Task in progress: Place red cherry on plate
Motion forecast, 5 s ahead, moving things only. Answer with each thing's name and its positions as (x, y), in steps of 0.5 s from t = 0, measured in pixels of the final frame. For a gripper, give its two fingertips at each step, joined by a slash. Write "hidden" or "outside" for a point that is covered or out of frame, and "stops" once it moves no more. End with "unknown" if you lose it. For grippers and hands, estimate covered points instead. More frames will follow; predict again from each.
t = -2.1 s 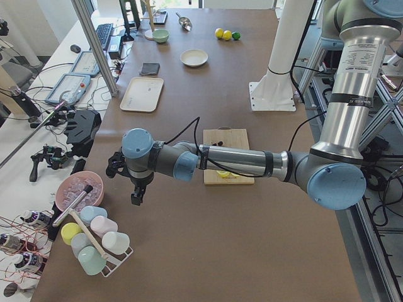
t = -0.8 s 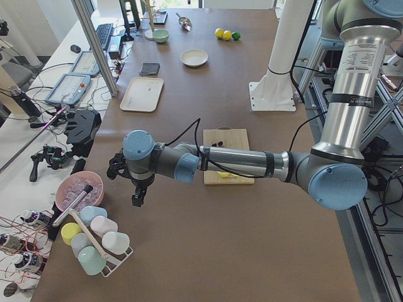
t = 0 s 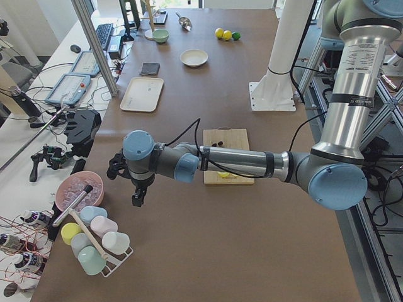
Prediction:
robot's left gripper: (141, 202)/(149, 182) (141, 203)/(149, 182) (141, 203)/(149, 182) (142, 203)/(149, 182) (141, 203)/(149, 182) (141, 202)/(149, 181) (141, 202)/(149, 181) (141, 201)/(149, 181) (139, 197)/(148, 176) (135, 186)/(146, 167) (134, 189)/(144, 170)
robot's right gripper: (190, 6)/(190, 1) (190, 6)/(190, 1) (190, 6)/(190, 1) (190, 6)/(190, 1) (190, 6)/(190, 1) (190, 6)/(190, 1) (190, 7)/(190, 2) (190, 7)/(190, 2) (189, 7)/(189, 2) (184, 17)/(184, 12) (184, 34)/(184, 29)

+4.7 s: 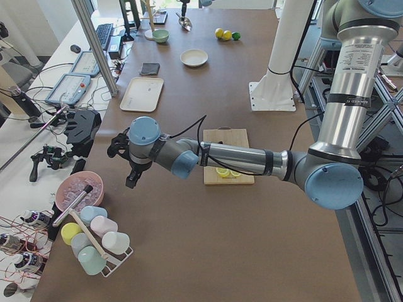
cream round plate: (194, 58) (194, 58) (194, 58) (194, 58) (194, 59) (191, 61) (187, 62) (189, 74) (193, 85) (195, 95) (195, 95)
robot's left gripper: (134, 184)/(145, 166) (134, 192)/(144, 173) (134, 193)/(144, 173) (133, 192)/(144, 173) (133, 191)/(144, 172) (133, 191)/(143, 172) (133, 192)/(144, 173) (132, 191)/(143, 172) (132, 184)/(142, 164) (142, 153)/(149, 135) (165, 129)/(169, 114)
robot's right gripper: (183, 23)/(184, 19) (185, 40)/(186, 35) (192, 52)/(191, 48) (193, 56)/(193, 52) (192, 56)/(192, 55) (190, 53)/(191, 53) (186, 57)/(187, 57) (190, 75)/(190, 75) (193, 85)/(193, 85) (194, 87)/(194, 86) (188, 78)/(189, 75)

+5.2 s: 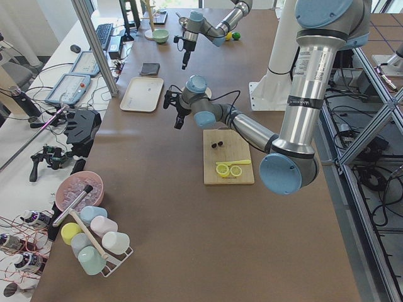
dark red cherry pair: (217, 145) (217, 145) (217, 145) (217, 145) (217, 145) (217, 144) (215, 143) (214, 141) (200, 126) (197, 113) (198, 101)
robot's left gripper: (176, 128)/(179, 114) (198, 135)/(199, 122) (209, 147)/(209, 134) (216, 149)/(216, 138) (217, 148)/(216, 140) (219, 147)/(219, 141) (220, 147)/(220, 143) (218, 143)/(218, 141) (204, 132)/(204, 130) (193, 102)/(193, 101) (199, 93)/(199, 92)
robot's right gripper: (183, 71)/(185, 68) (177, 57)/(178, 54) (175, 54)/(177, 52) stops

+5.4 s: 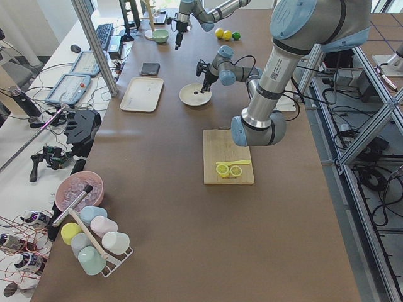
robot's left gripper: (202, 94)/(202, 93) (200, 95)/(200, 94) (193, 96)/(194, 88) (163, 99)/(167, 88) (139, 119)/(144, 107) (127, 163)/(137, 149) (140, 199)/(146, 177) (140, 204)/(146, 182) (137, 207)/(144, 185) (135, 213)/(143, 191) (136, 213)/(144, 191)
robot's right gripper: (176, 51)/(179, 49) (176, 51)/(178, 48) (175, 48)/(177, 45) (173, 33)/(174, 29) (178, 14)/(177, 9) (192, 7)/(190, 3) (195, 5)/(194, 0) (193, 4)/outside (188, 1)/outside stops

